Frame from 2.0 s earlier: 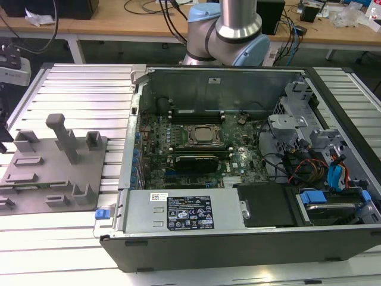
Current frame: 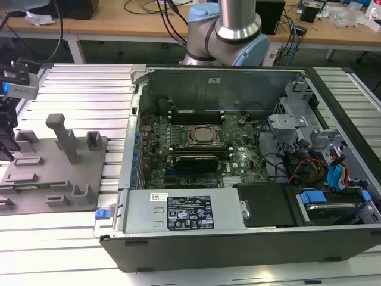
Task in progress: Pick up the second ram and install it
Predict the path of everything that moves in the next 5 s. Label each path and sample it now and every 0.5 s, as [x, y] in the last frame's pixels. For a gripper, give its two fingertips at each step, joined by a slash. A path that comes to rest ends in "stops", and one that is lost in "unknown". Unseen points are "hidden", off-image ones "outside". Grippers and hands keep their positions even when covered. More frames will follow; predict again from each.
black robot gripper: [10, 160]/[17, 150] [11, 162]/[18, 152] [13, 164]/[20, 154] [14, 166]/[21, 156] [15, 169]/[23, 159] [15, 177]/[23, 166] [26, 184]/[32, 174] [31, 187]/[36, 177] [34, 189]/[39, 179] [36, 190]/[41, 180] [37, 191]/[42, 180]

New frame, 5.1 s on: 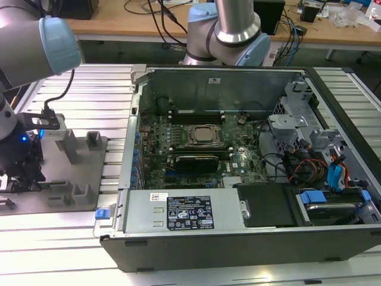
green RAM stick: [31, 186] [31, 185] [32, 185] [32, 185] [32, 185] [30, 183] [29, 181] [27, 179] [26, 177] [24, 175] [23, 173]
black robot gripper: [37, 191]/[42, 181] [37, 188]/[40, 183] [37, 187]/[39, 184] [37, 187]/[39, 184] [37, 187]/[39, 184] [36, 185]/[37, 182] [34, 183]/[36, 180] [33, 181]/[34, 178] [31, 179]/[33, 176] [30, 177]/[31, 174] [28, 174]/[30, 171]

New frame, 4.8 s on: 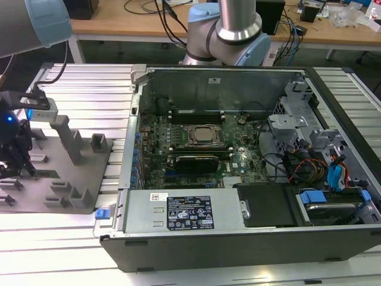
green RAM stick: [23, 174] [22, 172] [20, 169] [18, 167] [17, 166] [14, 162] [11, 158] [9, 155] [7, 151] [5, 149] [2, 145]
black robot gripper: [29, 175]/[30, 172] [27, 173]/[29, 170] [24, 171]/[26, 168] [22, 169]/[24, 166] [21, 167]/[23, 164] [18, 163]/[19, 160] [14, 160]/[16, 157] [12, 156]/[14, 153] [9, 153]/[11, 150] [7, 151]/[9, 148] [4, 146]/[6, 143]

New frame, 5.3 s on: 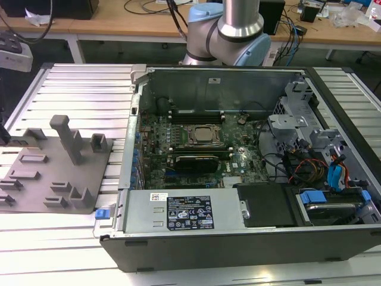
green RAM stick: [1, 142] [0, 137] [0, 132] [0, 123] [0, 115] [0, 107] [0, 100] [0, 93] [0, 90] stops
black robot gripper: [2, 144]/[4, 141] [1, 139]/[2, 136] [0, 135]/[1, 132] outside outside outside outside outside outside outside [0, 89]/[1, 86]

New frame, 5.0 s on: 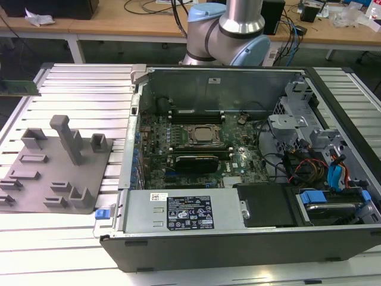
green RAM stick: [0, 88] [4, 88] [15, 88] [31, 88] [45, 87] [64, 87] [75, 86] [84, 86] [94, 85] [104, 85] [114, 84]
black robot gripper: [0, 89]/[1, 86] [6, 90]/[7, 86] [19, 90]/[20, 86] [35, 89]/[37, 86] [49, 89]/[51, 85] [68, 88]/[70, 85] [79, 88]/[81, 84] [88, 87]/[90, 84] [98, 87]/[99, 84] [108, 87]/[109, 83] [118, 86]/[119, 83]

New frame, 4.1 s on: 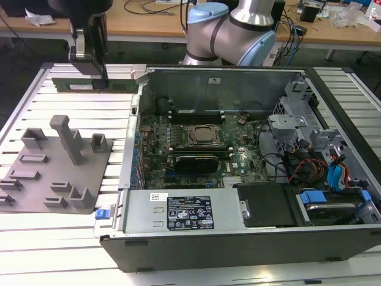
green RAM stick: [96, 85] [106, 85] [116, 84] [126, 84] [135, 83] [145, 83] [154, 83] [164, 82] [176, 82] [188, 82] [198, 82]
black robot gripper: [100, 87]/[101, 83] [110, 87]/[111, 83] [121, 86]/[121, 83] [131, 86]/[131, 82] [141, 86]/[141, 82] [151, 85]/[151, 82] [160, 85]/[160, 81] [170, 85]/[170, 81] [182, 84]/[182, 81] [194, 84]/[194, 80] [205, 84]/[205, 80]

